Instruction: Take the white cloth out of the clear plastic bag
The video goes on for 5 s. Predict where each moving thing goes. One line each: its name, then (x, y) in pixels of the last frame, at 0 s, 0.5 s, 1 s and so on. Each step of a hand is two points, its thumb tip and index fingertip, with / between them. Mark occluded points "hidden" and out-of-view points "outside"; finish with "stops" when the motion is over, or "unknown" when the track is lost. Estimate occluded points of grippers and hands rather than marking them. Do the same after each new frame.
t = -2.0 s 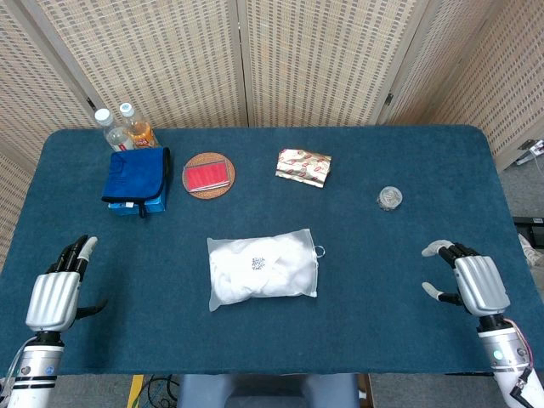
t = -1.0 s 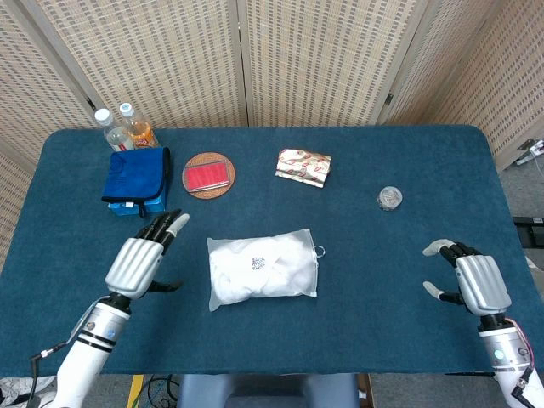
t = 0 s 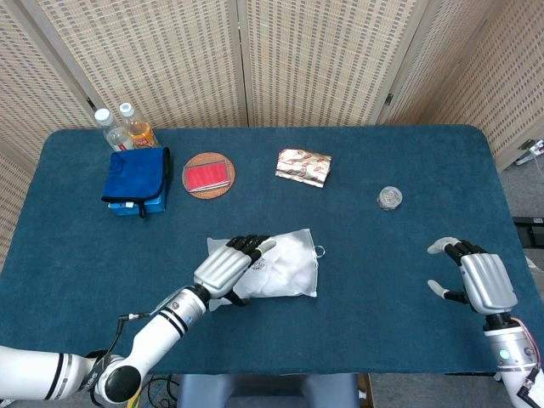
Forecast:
left robot hand: (246, 303)/(275, 243) (250, 303)/(277, 246) (249, 302)/(274, 246) (249, 300)/(271, 246) (249, 296)/(268, 244) (246, 294)/(265, 245) (244, 293)/(264, 250) (247, 289)/(265, 252) (243, 283)/(260, 248) (242, 280)/(259, 244) (244, 279)/(260, 241)
right robot hand: (428, 281)/(428, 251) (428, 284)/(428, 252) (428, 286)/(428, 255) (428, 287)/(427, 256) (426, 288)/(426, 257) (424, 288)/(424, 259) (423, 289)/(422, 259) (422, 289)/(421, 259) (418, 285)/(417, 255) (393, 274)/(393, 245) (362, 265)/(361, 237)

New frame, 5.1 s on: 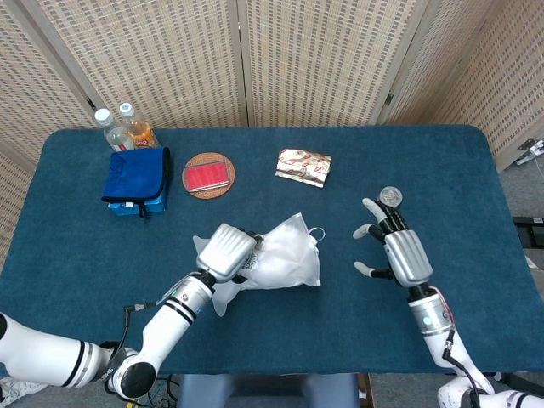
clear plastic bag: (261, 262) (264, 263) (267, 263) (269, 263) (267, 263) (266, 266) (269, 268) (277, 269) (286, 264) (289, 259) (289, 258)
white cloth: (264, 263) (269, 264) (272, 264) (273, 264) (272, 264) (270, 265) (273, 267) (282, 267) (291, 261) (294, 256) (294, 256)
left robot hand: (245, 279)/(261, 241) (248, 281)/(264, 243) (250, 282)/(267, 243) (252, 282)/(269, 243) (251, 282)/(266, 243) (247, 283)/(264, 242) (239, 284)/(262, 239) (233, 289)/(258, 243) (230, 291)/(255, 250) (235, 297)/(257, 263) (240, 310)/(260, 281)
right robot hand: (355, 263)/(354, 236) (336, 263)/(334, 235) (324, 263)/(320, 236) (320, 263)/(314, 237) (316, 262)/(312, 236) (316, 262)/(311, 238) (317, 262)/(309, 239) (326, 259)/(318, 238) (336, 246)/(329, 227) (336, 236)/(329, 218) (339, 235)/(333, 219)

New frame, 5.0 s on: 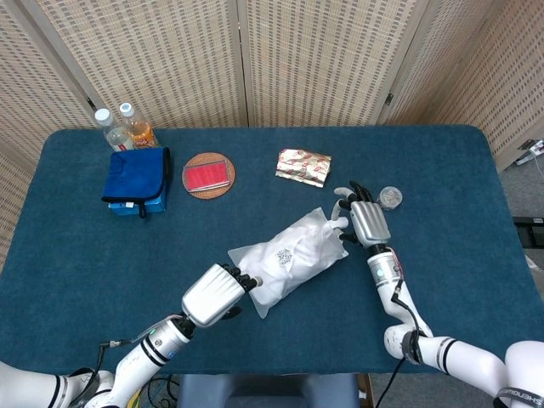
left robot hand: (240, 310)/(260, 281) (254, 318)/(280, 292) (267, 320)/(293, 300) (268, 317)/(289, 298) (269, 317)/(288, 299) (271, 318)/(290, 299) (271, 315)/(289, 297) (269, 311)/(283, 297) (267, 310)/(279, 296) (266, 307)/(278, 292) (266, 305)/(276, 291)

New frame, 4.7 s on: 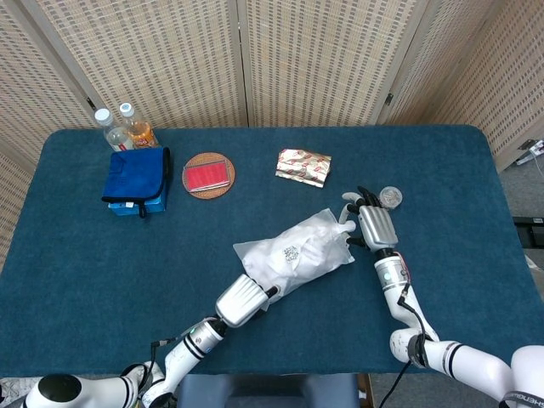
clear plastic bag: (295, 255) (295, 254) (295, 253) (295, 252) (294, 252) (294, 252) (294, 252) (293, 252) (292, 253) (288, 256) (279, 258)
left robot hand: (266, 305)/(278, 290) (265, 304)/(275, 292) (266, 301)/(274, 291) (266, 299)/(274, 289) (264, 297)/(270, 288) (262, 296)/(268, 286) (261, 293)/(267, 284) (257, 291)/(264, 283) (253, 288)/(258, 281) (239, 287)/(243, 280) (224, 285)/(228, 278)
right robot hand: (347, 240)/(342, 224) (347, 241)/(342, 224) (347, 241)/(342, 224) (347, 241)/(343, 224) (347, 242)/(342, 225) (346, 243)/(342, 226) (346, 243)/(341, 226) (346, 244)/(341, 226) (347, 245)/(342, 228) (351, 243)/(349, 229) (362, 238)/(360, 224)

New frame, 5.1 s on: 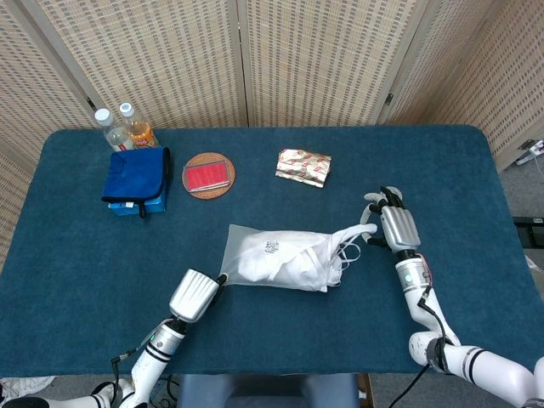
clear plastic bag: (277, 258) (266, 252) (245, 246) (229, 239) (211, 231) (197, 228) (195, 226) (195, 231) stops
white cloth: (295, 258) (305, 252) (330, 244) (350, 241) (356, 240) (371, 237) (370, 239) (361, 244) stops
left robot hand: (221, 285)/(225, 277) (207, 275)/(210, 267) (190, 269)/(190, 260) (175, 264)/(175, 255) (157, 253)/(155, 243) (144, 250)/(141, 241) (142, 247)/(138, 237) (143, 263)/(142, 211) (132, 259)/(127, 215) (107, 273)/(103, 228) (91, 285)/(86, 241)
right robot hand: (365, 236)/(363, 223) (383, 225)/(382, 212) (406, 214)/(407, 200) (429, 211)/(430, 196) (443, 210)/(444, 194) (456, 206)/(456, 189) (443, 212)/(439, 187) (423, 216)/(441, 169) (412, 234)/(419, 178) (421, 254)/(426, 198) (430, 272)/(435, 216)

